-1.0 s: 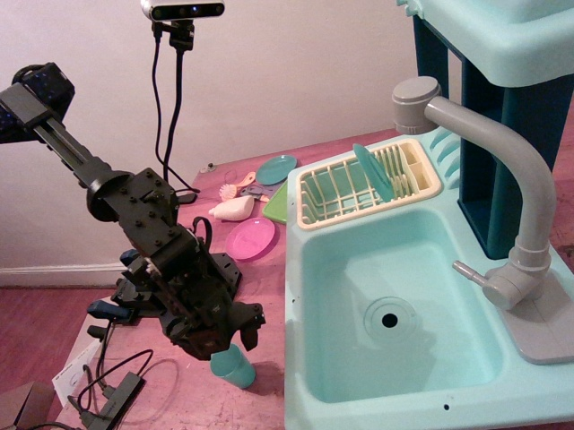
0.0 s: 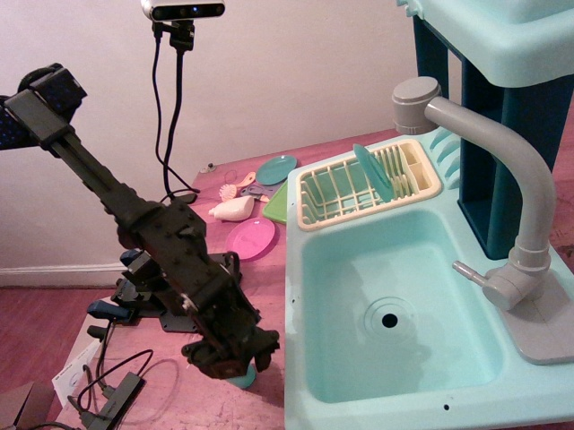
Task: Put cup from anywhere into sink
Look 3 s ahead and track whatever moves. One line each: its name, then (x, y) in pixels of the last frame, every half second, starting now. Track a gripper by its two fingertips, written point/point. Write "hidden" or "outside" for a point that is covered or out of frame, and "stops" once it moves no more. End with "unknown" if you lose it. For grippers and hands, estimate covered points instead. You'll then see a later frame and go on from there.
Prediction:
teal plastic cup: (232, 366) (232, 366) (231, 361) (229, 347) (237, 284) (296, 275) (367, 304)
black robot gripper: (261, 371)/(216, 376) (264, 380)/(228, 385) (248, 368)/(234, 368) (248, 351)/(239, 351) (257, 287)/(248, 286) (313, 279)/(306, 276) (378, 309)/(373, 304)

